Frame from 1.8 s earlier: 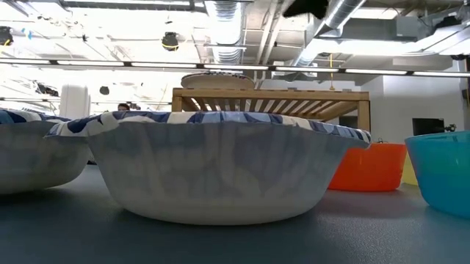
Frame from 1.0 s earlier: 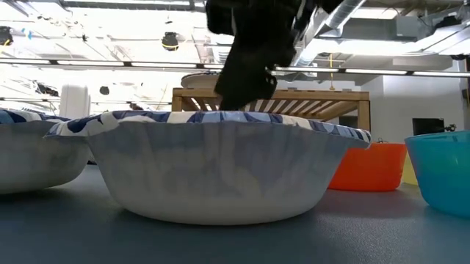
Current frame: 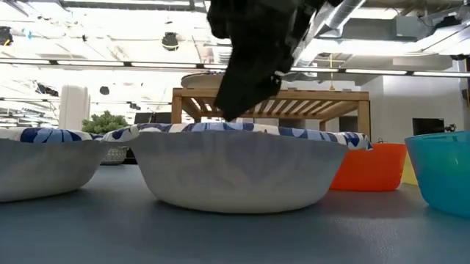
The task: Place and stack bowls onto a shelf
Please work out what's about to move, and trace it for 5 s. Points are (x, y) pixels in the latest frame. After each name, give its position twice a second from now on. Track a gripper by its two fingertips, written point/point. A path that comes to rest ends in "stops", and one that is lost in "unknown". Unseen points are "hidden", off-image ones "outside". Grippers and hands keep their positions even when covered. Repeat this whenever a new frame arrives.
white paper bowl with blue patterned rim: (236, 166) (237, 166) (241, 136) (251, 60) (261, 0) (259, 7) (224, 42) (221, 67) (220, 77) stops
robot's right gripper: (218, 111)/(226, 123) (234, 163)/(237, 168) (252, 165)/(252, 165) (266, 83)/(266, 84) (273, 4)/(273, 4) (276, 12)/(276, 13) (242, 63)/(242, 63) (240, 84)/(241, 84) (239, 81)/(242, 85) (239, 67)/(248, 79) (236, 26)/(244, 41)

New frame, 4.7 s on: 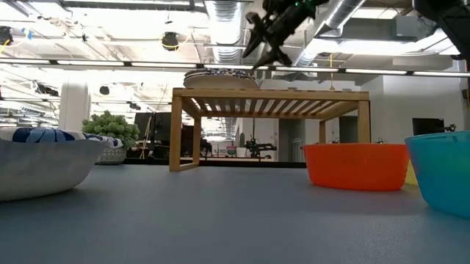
white paper bowl with blue patterned rim: (29, 163) (29, 163) (29, 163) (29, 163) (30, 163) (31, 164) (45, 128) (70, 69) (122, 34) (217, 35) (220, 59)
robot's right gripper: (243, 58)/(252, 69) (221, 10)/(230, 28) outside/(184, 18) (161, 47)/(184, 74) (124, 102)/(154, 127) (98, 129)/(132, 154) (95, 144)/(129, 168) (116, 149)/(117, 149) (194, 15)/(194, 16) (245, 35)/(245, 35) (246, 66)/(246, 66)

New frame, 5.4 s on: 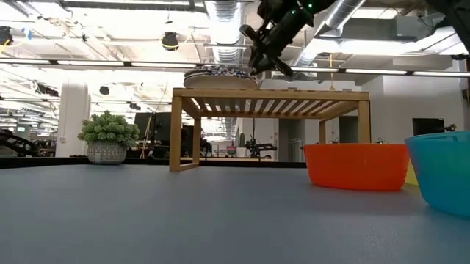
yellow plastic bowl: (433, 166) (433, 166) (433, 166) (433, 166) (433, 166) (433, 166) (433, 165) (429, 156) (387, 72) (341, 39) (310, 76)
robot's right gripper: (244, 74)/(247, 77) (248, 67)/(257, 75) (305, 42)/(313, 47) (371, 30)/(382, 37) (449, 97)/(465, 97) outside outside outside (423, 94)/(423, 94) (329, 41)/(329, 41) (316, 88)/(316, 88)

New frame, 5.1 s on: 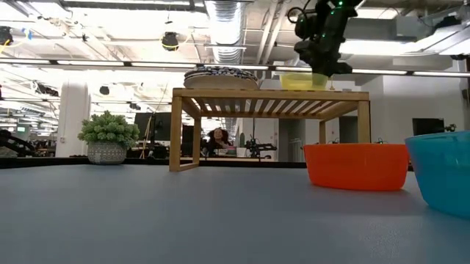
yellow plastic bowl: (304, 83) (293, 88) stops
robot's right gripper: (314, 91)/(314, 91) (305, 100)/(306, 101) (303, 101)/(309, 103) (301, 68)/(310, 73) (305, 45)/(312, 51) (332, 86)/(333, 91) (365, 30)/(371, 42) (411, 62)/(416, 70) (329, 86)/(336, 96) (387, 98)/(391, 104) (380, 137)/(393, 141)

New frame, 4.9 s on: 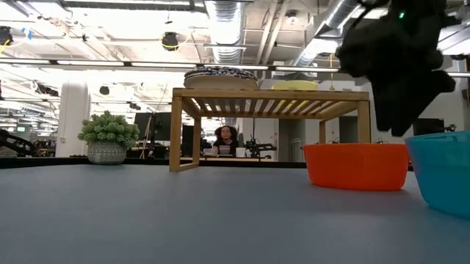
orange plastic bowl: (356, 166) (356, 166) (356, 165) (355, 163) (341, 106) (313, 34) (298, 66) (296, 79) (297, 85) stops
robot's right gripper: (380, 132)/(394, 137) (365, 140)/(374, 144) (359, 140)/(368, 144) (366, 172)/(372, 172) (354, 118)/(354, 118) (307, 36)/(307, 36) (304, 71)/(304, 72) (303, 92)/(304, 92) (295, 80)/(304, 86) (326, 39)/(336, 47) outside/(383, 6)

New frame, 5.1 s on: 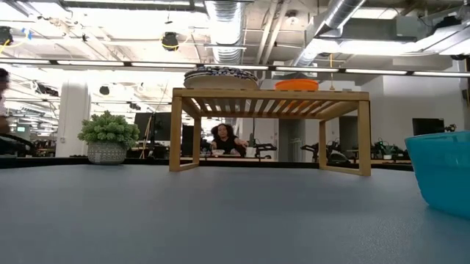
blue plastic bowl: (469, 174) (469, 174) (469, 174) (469, 174) (460, 175) stops
purple plastic bowl: hidden hidden hidden hidden hidden (427, 112) (344, 28) (310, 40) (305, 63) (304, 80) (303, 85)
robot's right gripper: outside/(406, 6) outside outside outside outside outside (358, 38)/(358, 38) (319, 50)/(319, 50) (305, 81)/(305, 82) (314, 86)/(316, 87) (309, 81)/(314, 84)

